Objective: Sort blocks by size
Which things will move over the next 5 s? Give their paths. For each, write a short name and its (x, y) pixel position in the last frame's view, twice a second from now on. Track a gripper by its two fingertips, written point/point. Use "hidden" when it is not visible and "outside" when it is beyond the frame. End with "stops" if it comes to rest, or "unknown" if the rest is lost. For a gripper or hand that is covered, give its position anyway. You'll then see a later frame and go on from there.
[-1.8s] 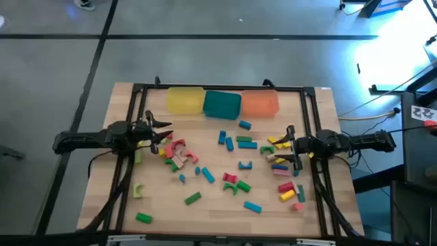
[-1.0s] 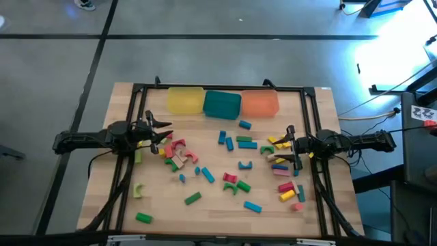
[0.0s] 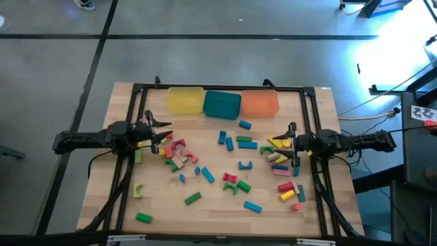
robot's right gripper: (272, 150)/(272, 139) (276, 145)/(276, 133) (277, 136)/(278, 126) (279, 128)/(283, 120) (278, 124)/(286, 118) (280, 128)/(290, 124) (282, 129)/(291, 126) (281, 137)/(290, 134) (282, 139)/(289, 136) (277, 136)/(282, 134) (254, 119)/(258, 116)

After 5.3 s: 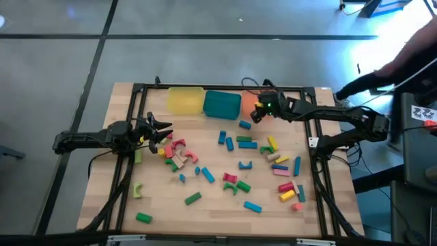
robot's left gripper: (172, 125)/(173, 130) (172, 125)/(173, 130) (170, 127)/(171, 131) (174, 138)/(173, 143) (186, 150)/(186, 155) (190, 157)/(192, 162) (195, 165)/(198, 169) (196, 166)/(198, 170) (195, 167)/(198, 172) stops

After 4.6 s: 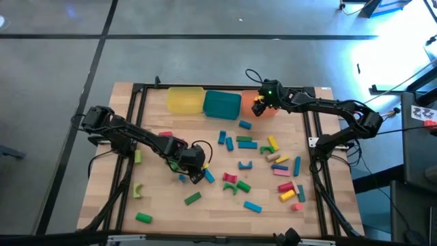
robot's left gripper: (196, 168)/(199, 172) (197, 170)/(198, 172) (198, 168)/(199, 170) (206, 136)/(207, 137) (216, 103)/(217, 104) (215, 104)/(217, 107) (215, 99)/(219, 105) (209, 93)/(213, 99) (192, 117)/(194, 124) (175, 138)/(177, 145) (160, 146)/(164, 152)
robot's right gripper: (255, 101)/(262, 95) (255, 101)/(262, 95) (255, 101)/(262, 95) (244, 106)/(249, 100) (239, 124)/(242, 116) (246, 127)/(251, 118) (246, 128)/(251, 120) (246, 129)/(251, 120) (246, 129)/(248, 124) (244, 130)/(247, 126) (226, 125)/(227, 121)

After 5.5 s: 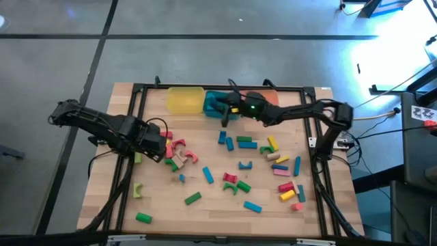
short blue block: (214, 101) (185, 96) (177, 102) (173, 101) stops
robot's left gripper: (148, 148)/(155, 152) (146, 151)/(153, 154) (135, 160)/(143, 163) (134, 161)/(142, 162) (135, 162)/(143, 163) (140, 171)/(148, 171) (140, 170)/(147, 168) (133, 162)/(140, 159) (134, 160)/(141, 157) (136, 158)/(144, 156) (138, 158)/(142, 157)
robot's right gripper: (209, 103)/(211, 98) (184, 98)/(187, 92) (183, 96)/(187, 90) (186, 97)/(189, 91) (191, 88)/(194, 81) (196, 93)/(198, 86) (198, 95)/(200, 88) (199, 97)/(201, 89) (200, 97)/(201, 90) (203, 94)/(205, 86) (212, 87)/(214, 79)

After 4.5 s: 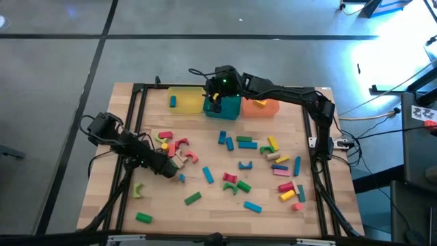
robot's left gripper: (136, 158)/(144, 156) (138, 158)/(142, 157) (141, 159)/(146, 158) (147, 156)/(153, 155) (166, 126)/(171, 126) (176, 100)/(181, 101) (178, 92)/(182, 94) (178, 95)/(182, 98) (177, 97)/(183, 101) (178, 93)/(184, 97) (180, 93)/(186, 97)
robot's right gripper: (203, 94)/(205, 86) (212, 87)/(214, 79) (225, 81)/(227, 73) (238, 85)/(240, 77) (245, 93)/(247, 85) (239, 109)/(240, 102) (234, 132)/(235, 125) (227, 140)/(227, 133) (223, 142)/(224, 134) (222, 144)/(223, 137) (221, 145)/(222, 139)

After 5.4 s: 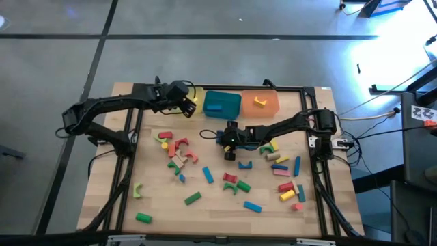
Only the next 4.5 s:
blue notched block: (220, 137) (223, 130) hidden hidden (250, 106) stops
robot's left gripper: (183, 96)/(189, 101) (185, 99)/(191, 105) (192, 119)/(195, 125) (193, 146)/(194, 154) (197, 181)/(196, 189) (186, 197)/(188, 204) (173, 192)/(179, 196) (180, 181)/(186, 185) (180, 177)/(187, 180) (180, 177)/(186, 180)
robot's right gripper: (220, 142)/(220, 141) (224, 134)/(224, 132) (245, 111)/(245, 109) (256, 100)/(257, 97) stops

